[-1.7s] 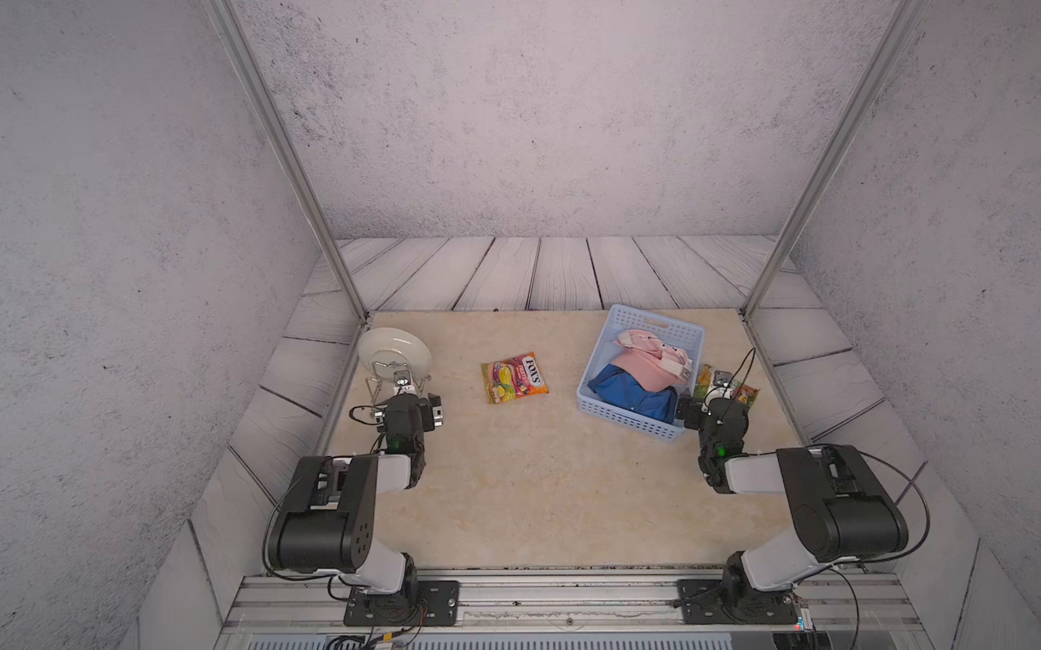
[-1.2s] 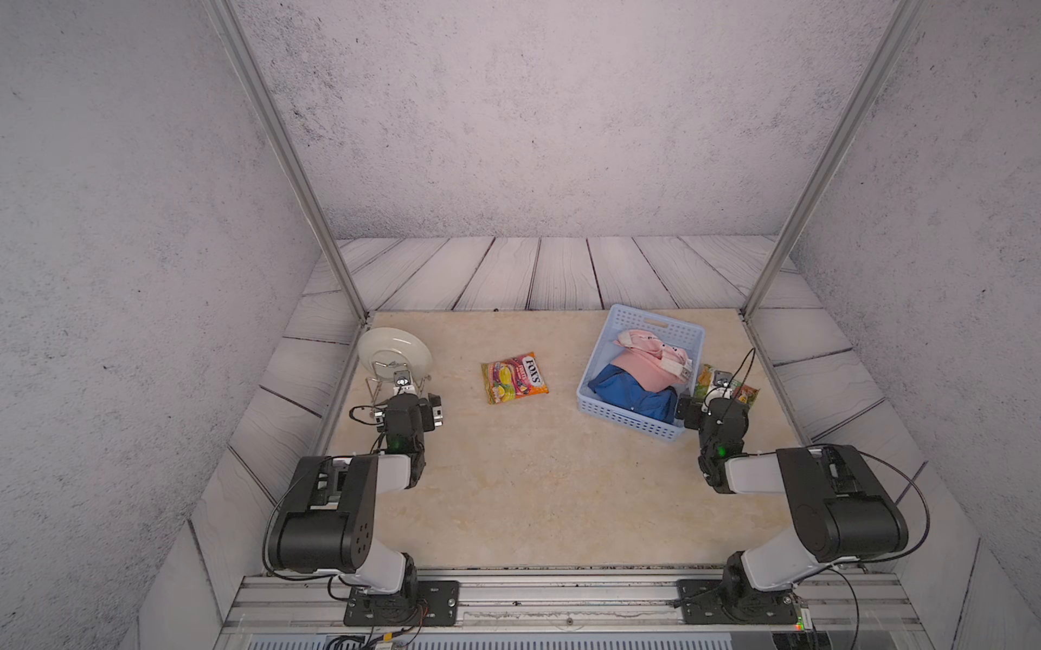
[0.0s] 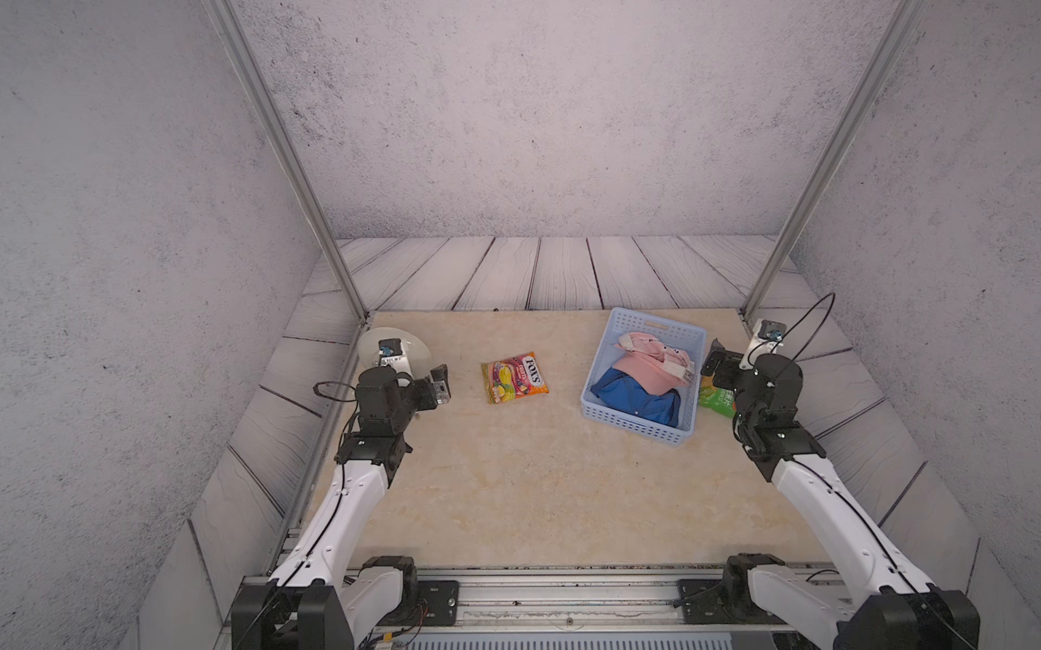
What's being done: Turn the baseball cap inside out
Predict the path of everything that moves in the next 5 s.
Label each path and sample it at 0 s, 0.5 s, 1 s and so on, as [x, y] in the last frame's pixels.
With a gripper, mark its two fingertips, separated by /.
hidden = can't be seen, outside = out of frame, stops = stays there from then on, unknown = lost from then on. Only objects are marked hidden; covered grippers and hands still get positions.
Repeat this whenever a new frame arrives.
pink baseball cap: [654, 362] [654, 362] [654, 362] [654, 362] [653, 359] [653, 357] [651, 329] [631, 309] [595, 320] [571, 316] [550, 302]
robot's left gripper: [405, 374]/[446, 368] [482, 379]/[517, 383] [490, 381]/[525, 386] [488, 383]/[524, 387] [487, 383]/[523, 387] [487, 383]/[523, 386] [491, 342]/[524, 335] [542, 327]/[561, 307] [575, 319]/[586, 300] [576, 314]/[577, 313] [547, 306]/[549, 306]
robot's right gripper: [713, 343]/[761, 354] [647, 367]/[685, 364] [616, 376]/[648, 358] [627, 374]/[645, 358] [635, 355]/[647, 345] [648, 352]/[649, 350] [671, 316]/[674, 315] [640, 335]/[643, 334] [602, 335]/[605, 333] [588, 355]/[608, 343] [583, 368]/[622, 337]

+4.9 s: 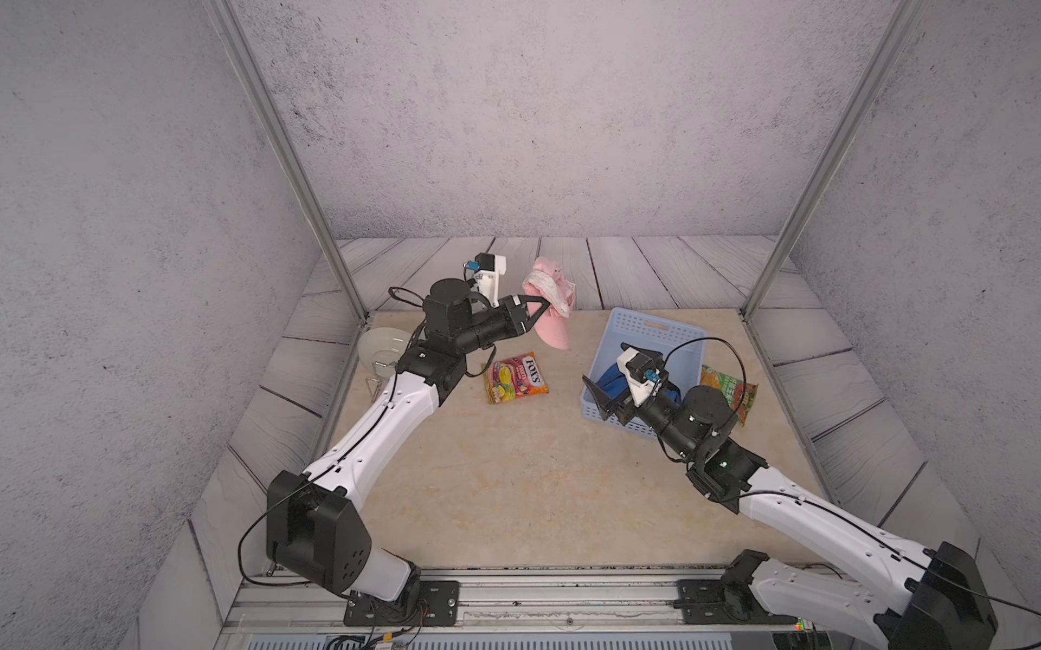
pink baseball cap: [550, 301] [551, 309] [552, 318] [553, 333] [545, 349] [543, 374] [545, 377] [555, 398] [562, 392] [569, 387] [557, 369]
robot's left gripper: [547, 302]/[548, 301] [548, 312]/[549, 312] [549, 318]/[551, 318] [550, 335]/[552, 335] [539, 347]/[541, 348] [532, 367]/[534, 368] [536, 372]/[538, 373] [514, 351]/[544, 371] [518, 352]/[543, 371] [560, 367]/[566, 373] [557, 351]/[557, 351]
robot's right gripper: [585, 376]/[622, 346] [563, 348]/[603, 318] [561, 320]/[602, 294] [557, 309]/[580, 292] [556, 345]/[558, 342] [548, 409]/[548, 405] [551, 413]/[552, 405] [554, 385]/[555, 383] [554, 359]/[556, 357] [547, 352]/[549, 351] [555, 341]/[582, 326]

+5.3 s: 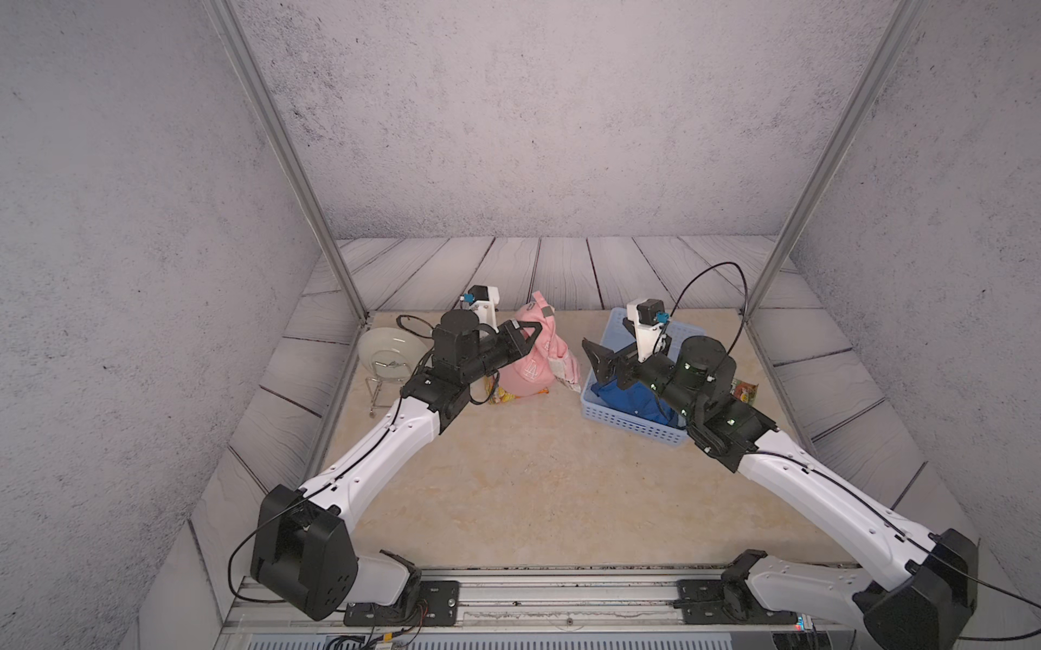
pink baseball cap: [537, 349] [538, 343] [538, 342] [537, 342] [537, 341] [533, 344] [533, 346] [532, 345] [517, 340] stops
robot's left gripper: [540, 326]/[540, 326] [536, 311]/[537, 310] [536, 310]/[537, 309] [534, 308]/[534, 307] [526, 309]/[526, 308] [526, 315]/[527, 314] [515, 309]/[515, 308] [523, 316]/[524, 316] [508, 319]/[508, 318] [502, 320]/[503, 319] [515, 328]/[515, 327]
robot's right gripper: [584, 342]/[623, 322] [551, 355]/[591, 328] [553, 334]/[594, 313] [554, 332]/[593, 314] [566, 347]/[581, 339] [568, 339]/[570, 338] [553, 352]/[555, 351] [536, 374]/[537, 372] [560, 360]/[588, 342] [547, 351]/[590, 325] [532, 347]/[574, 322]

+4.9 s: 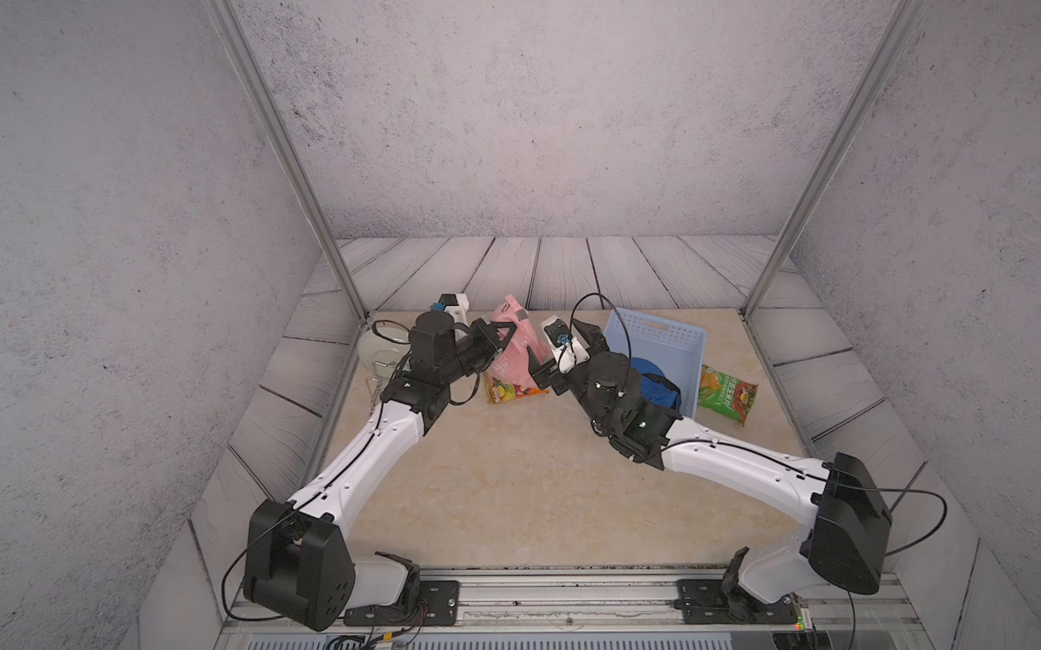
pink baseball cap: [517, 344] [516, 343] [519, 344] [526, 348] [529, 351] [529, 352] [527, 337] [529, 335] [541, 349] [548, 353] [555, 358]
robot's left gripper: [514, 327]/[514, 326] [514, 329]/[514, 328] [515, 323]/[516, 322] [506, 321]/[506, 320] [528, 321]/[529, 320] [523, 316]/[523, 315] [509, 306]/[509, 305] [517, 316]/[518, 316] [537, 319]/[538, 319] [548, 315]/[549, 315] [513, 317]/[531, 316]
robot's right gripper: [531, 347]/[573, 321] [547, 347]/[576, 329] [555, 357]/[572, 347] [551, 364]/[553, 363] [537, 357]/[537, 356] [529, 348]/[529, 346] [557, 350]/[574, 332] [559, 361]/[582, 340] [543, 361]/[563, 339] [531, 365]/[551, 345] [543, 362]/[545, 361]

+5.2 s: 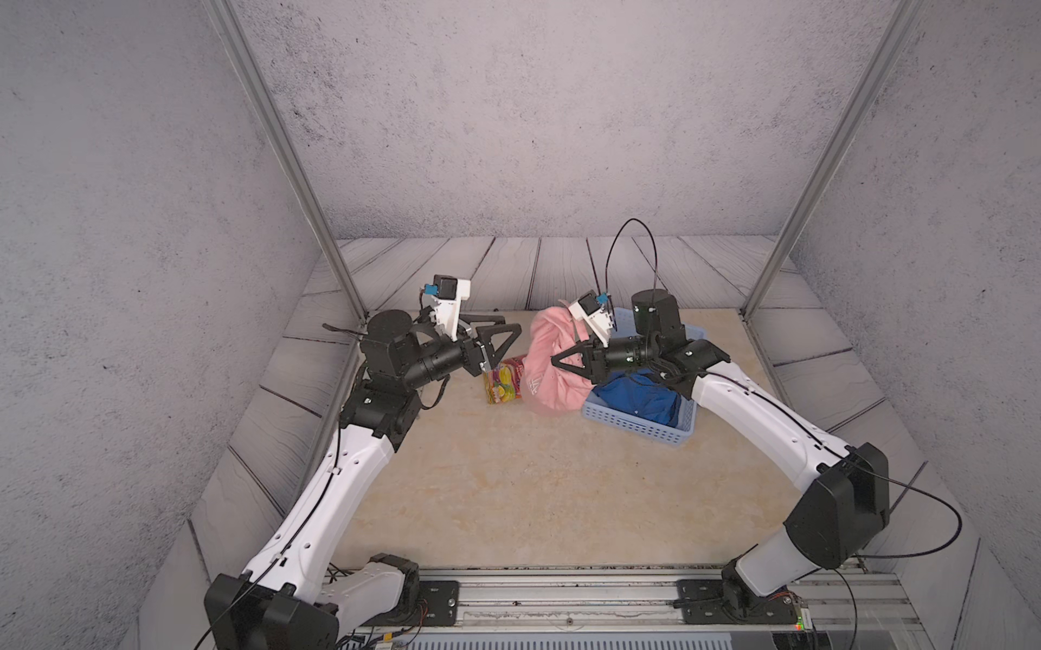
pink baseball cap: [558, 359] [562, 367] [581, 365] [581, 363] [575, 361] [573, 365] [570, 366] [567, 371] [553, 377] [551, 385] [552, 393]
robot's left gripper: [504, 320]/[520, 328] [536, 357]/[544, 371] [558, 361]/[568, 381] [576, 361]/[578, 364] [543, 368]/[544, 369] [541, 371]/[542, 372] [534, 371]/[534, 372] [528, 366]/[528, 367] [534, 363]/[535, 364] [532, 378]/[533, 379] [539, 380]/[540, 381]
robot's right gripper: [551, 362]/[552, 361] [564, 371]/[564, 369] [568, 372]/[567, 371] [570, 373]/[570, 372] [581, 372]/[581, 366] [581, 365]/[580, 355] [586, 354]/[585, 346] [596, 349]/[596, 348] [605, 356]/[621, 354] [618, 345]/[638, 340] [560, 363]/[569, 357]

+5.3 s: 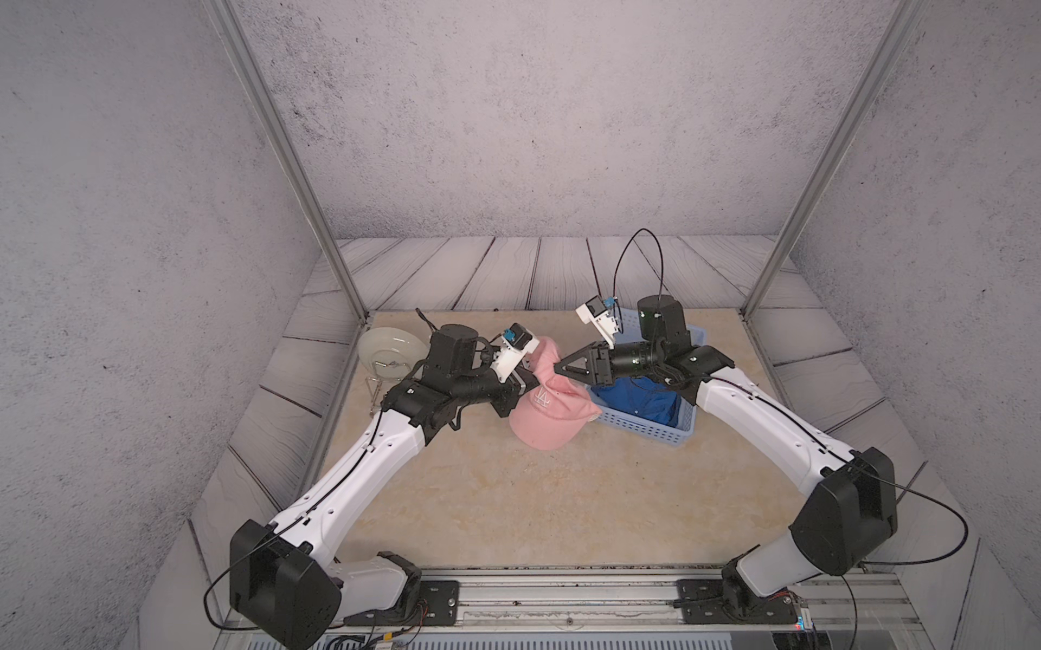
pink baseball cap: [553, 398] [541, 405] [565, 400] [548, 401] [530, 425] [517, 452] stops
robot's left gripper: [540, 380]/[541, 381] [524, 394]/[524, 394] [470, 393]/[505, 407] [430, 389]/[468, 382] [412, 380]/[453, 374] [430, 402]/[467, 395] [446, 443]/[479, 427] [444, 486]/[475, 462] [462, 501]/[479, 478] [467, 493]/[479, 475] [466, 493]/[478, 475]
robot's right gripper: [555, 369]/[559, 366] [552, 378]/[556, 375] [552, 377]/[557, 373] [539, 373]/[543, 369] [510, 411]/[514, 406] [517, 429]/[524, 416] [517, 436]/[532, 415] [523, 426]/[534, 414] [525, 417]/[531, 410] stops

